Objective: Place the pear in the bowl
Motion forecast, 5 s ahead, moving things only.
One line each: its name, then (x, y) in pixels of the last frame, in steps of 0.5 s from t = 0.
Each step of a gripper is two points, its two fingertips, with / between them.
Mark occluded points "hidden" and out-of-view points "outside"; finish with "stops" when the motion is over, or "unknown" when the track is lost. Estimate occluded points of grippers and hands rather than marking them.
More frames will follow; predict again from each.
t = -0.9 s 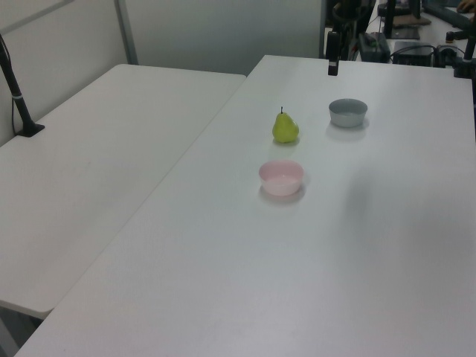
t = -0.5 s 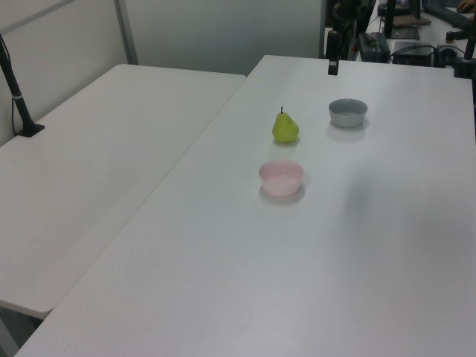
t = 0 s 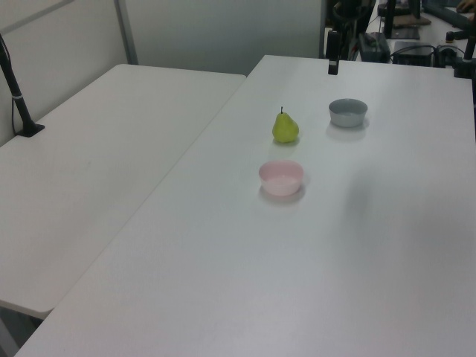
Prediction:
green pear: (285, 129) (285, 129) (285, 129) (285, 129) (285, 129) (285, 129) (285, 129) (283, 129) (281, 125) (279, 124) (286, 143)
gripper: (342, 60)/(333, 74) (343, 60)/(333, 74) (334, 60)/(322, 73) (314, 72)/(301, 85) (301, 94)/(289, 109) (293, 116)/(283, 133) (292, 121)/(282, 137) (289, 125)/(281, 140) (287, 122)/(279, 136) (282, 118)/(275, 133) (290, 141)/(286, 159)

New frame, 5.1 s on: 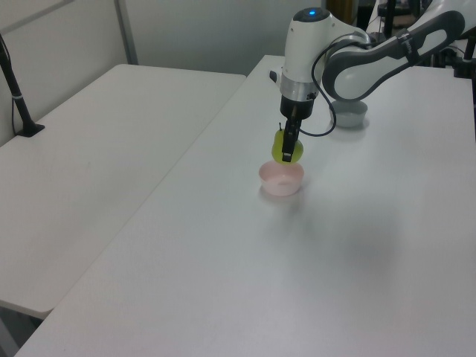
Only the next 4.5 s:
green pear: (287, 147) (283, 152) (281, 159) (282, 169) (280, 173) (277, 173) stops
gripper: (291, 143)/(286, 160) (288, 147)/(283, 164) (285, 155)/(281, 172) (284, 158)/(279, 175) (285, 156)/(279, 176) (284, 156)/(278, 175) (296, 124)/(289, 144) (335, 67)/(329, 86) (353, 54)/(345, 70) (358, 48)/(349, 63)

